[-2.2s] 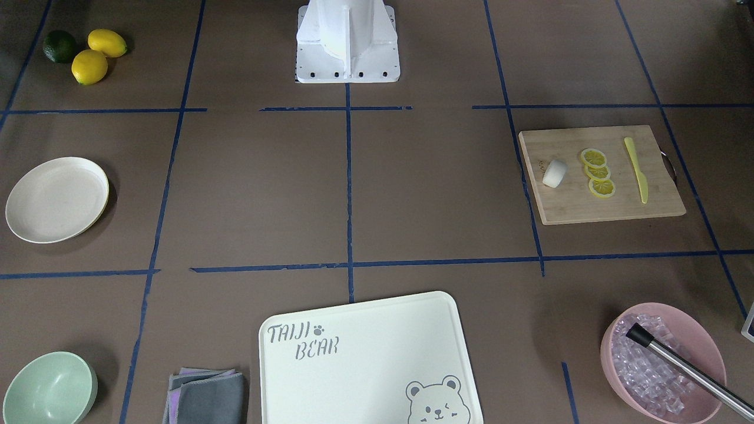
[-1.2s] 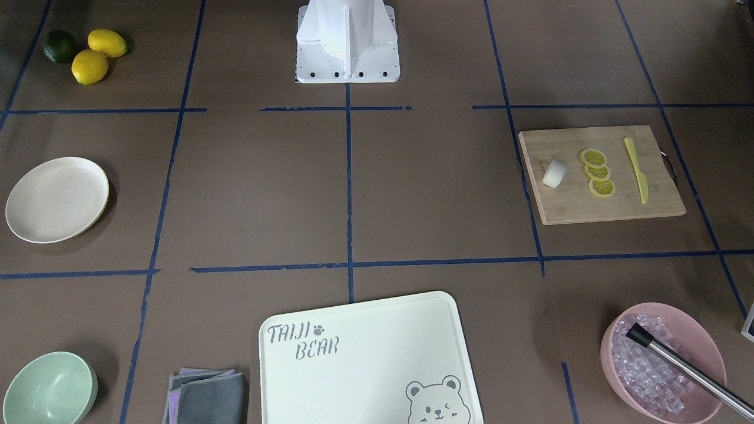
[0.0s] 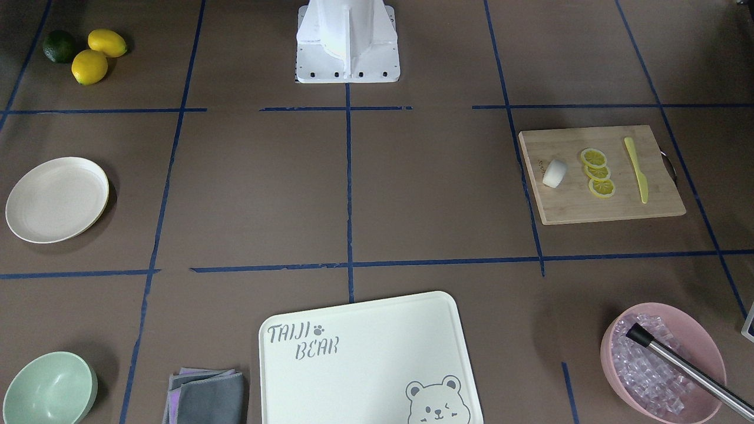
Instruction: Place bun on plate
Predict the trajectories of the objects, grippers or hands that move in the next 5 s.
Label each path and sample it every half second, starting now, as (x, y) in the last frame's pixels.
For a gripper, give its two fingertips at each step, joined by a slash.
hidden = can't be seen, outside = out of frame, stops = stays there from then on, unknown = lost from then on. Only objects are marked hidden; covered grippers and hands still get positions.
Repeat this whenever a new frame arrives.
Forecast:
white round plate: (57, 200) (57, 200) (57, 200) (57, 200) (60, 201) (69, 203) (78, 205) (163, 196) (246, 187) (304, 181) (324, 188)
robot's left gripper: outside outside/(739, 139) stops
robot's right gripper: outside outside (20, 178)/outside (28, 199)/outside (38, 203)/(3, 202) (37, 204)/(16, 203) (35, 202)/(32, 202) (87, 194)/(85, 194) (208, 179)/(206, 179) (281, 176)/(280, 176) (306, 185)/(304, 185)

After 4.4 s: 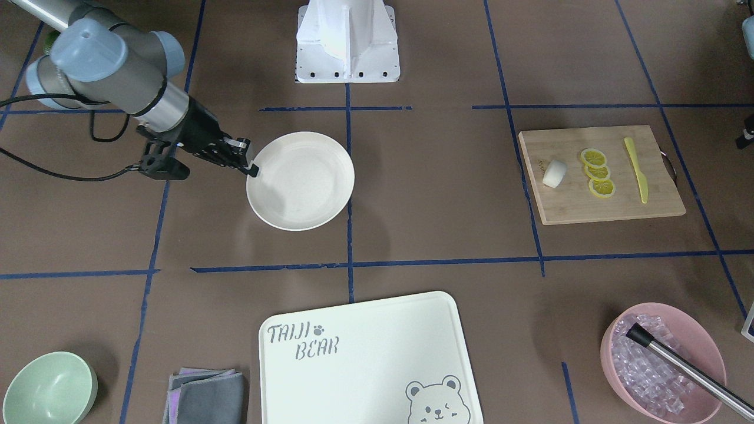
white round plate: (300, 180) (320, 187) (340, 193) (350, 197) stops
robot's left gripper: outside/(739, 144) outside/(739, 143) outside/(738, 144) (748, 161)/(705, 153) (669, 167)/(633, 161) (627, 166)/(589, 160) (585, 167)/(547, 159) (572, 171)/(536, 161) (570, 173)/(535, 160) stops
robot's right gripper: (272, 174)/(271, 174) (304, 185)/(303, 185) (311, 186)/(306, 186) (305, 174)/(273, 172) (166, 176)/(132, 171) (25, 165)/outside outside stops

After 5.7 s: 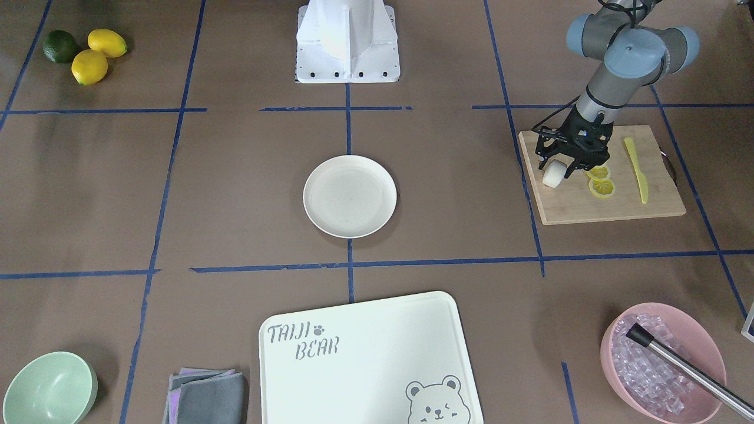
small white bun: (554, 173) (530, 172) (506, 170) (456, 170) (381, 171) (349, 176) (347, 184) (345, 192) stops
robot's left gripper: (566, 176)/(540, 168) (559, 176)/(546, 171) (538, 170)/(530, 168) (447, 151)/(437, 151) (372, 158)/(362, 159) (349, 184)/(338, 186) (349, 191)/(338, 193) (352, 191)/(338, 193) (358, 189)/(334, 193) (376, 171)/(335, 175) (458, 141)/(412, 138)

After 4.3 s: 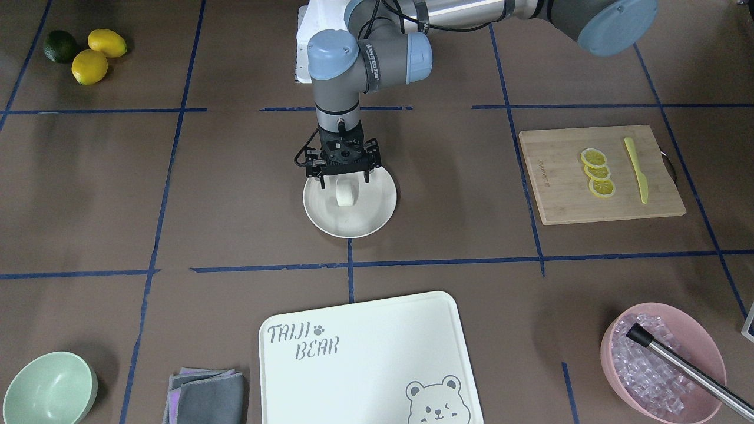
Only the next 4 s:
robot's left gripper: (365, 183)/(327, 189) (411, 148)/(367, 148) (526, 151)/(479, 145) (649, 182)/(601, 171) outside/(745, 179) outside outside outside outside

